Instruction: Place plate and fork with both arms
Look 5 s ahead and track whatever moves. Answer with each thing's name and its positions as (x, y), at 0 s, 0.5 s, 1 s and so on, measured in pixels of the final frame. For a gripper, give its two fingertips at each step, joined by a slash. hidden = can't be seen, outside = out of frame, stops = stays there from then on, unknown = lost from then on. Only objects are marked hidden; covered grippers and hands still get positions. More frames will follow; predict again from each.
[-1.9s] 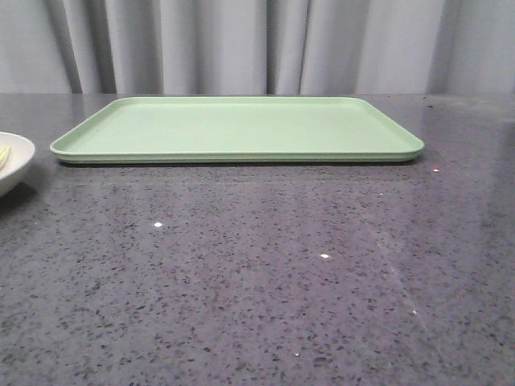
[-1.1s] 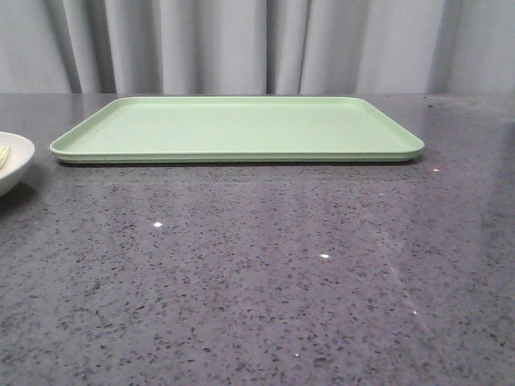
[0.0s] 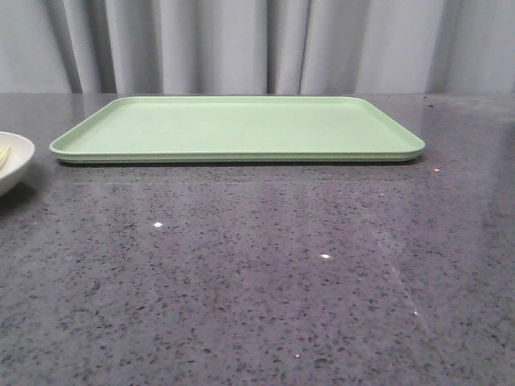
pale pink plate: (13, 162) (13, 162) (13, 162) (13, 162) (13, 162) (13, 162) (12, 162) (16, 163) (57, 150) (138, 113) (219, 77)
yellow plastic fork: (3, 155) (3, 155) (3, 155) (3, 155) (3, 155) (3, 155) (4, 156) (9, 155) (54, 141) (150, 108) (246, 76)
light blue spoon: hidden hidden hidden hidden hidden hidden hidden hidden (37, 126) (128, 99) (218, 72)
robot's left gripper: outside outside outside outside outside outside outside outside outside outside (138, 57)/(140, 56)

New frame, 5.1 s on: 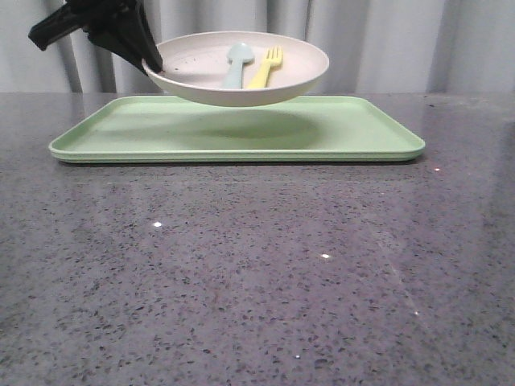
pale pink plate: (236, 69) (239, 86) (243, 104) (244, 116) stops
yellow plastic fork: (265, 69) (266, 86) (268, 104) (270, 114) stops
light blue spoon: (237, 67) (239, 84) (241, 101) (243, 112) stops
robot's left gripper: (151, 66)/(153, 65) (165, 95)/(167, 94) (166, 102)/(168, 101) (159, 105)/(175, 97) (137, 93)/(161, 83) (60, 33)/(89, 28) outside outside stops
robot's right gripper: outside outside outside outside outside outside outside outside outside/(329, 2) (263, 78)/(299, 83) (262, 114)/(297, 119)

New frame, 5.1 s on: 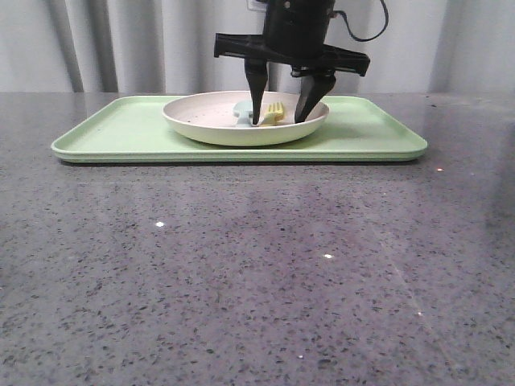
yellow plastic fork: (270, 116) (270, 116) (282, 117) (292, 97) (317, 47) (357, 51) (351, 82) (347, 105) (347, 112) (345, 124) (344, 125)
robot's right gripper: (261, 116)/(296, 120) (262, 120)/(294, 124) (275, 122)/(283, 123) (277, 120)/(284, 121) (313, 53)/(321, 54) (353, 45)/(361, 46) (347, 88)/(354, 88) (342, 107)/(349, 108) (342, 113)/(349, 114) (339, 113)/(352, 114) (345, 106)/(362, 107)

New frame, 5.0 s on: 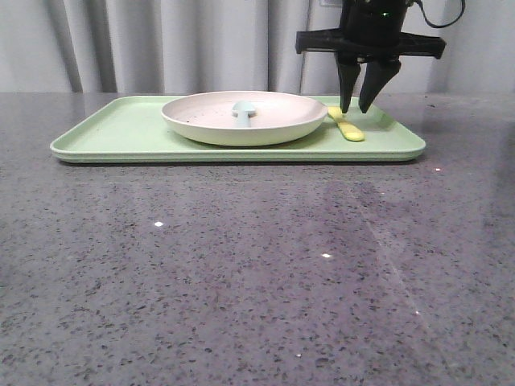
robot's right gripper: (345, 106)/(362, 107) (364, 4)/(379, 5) outside outside outside stops

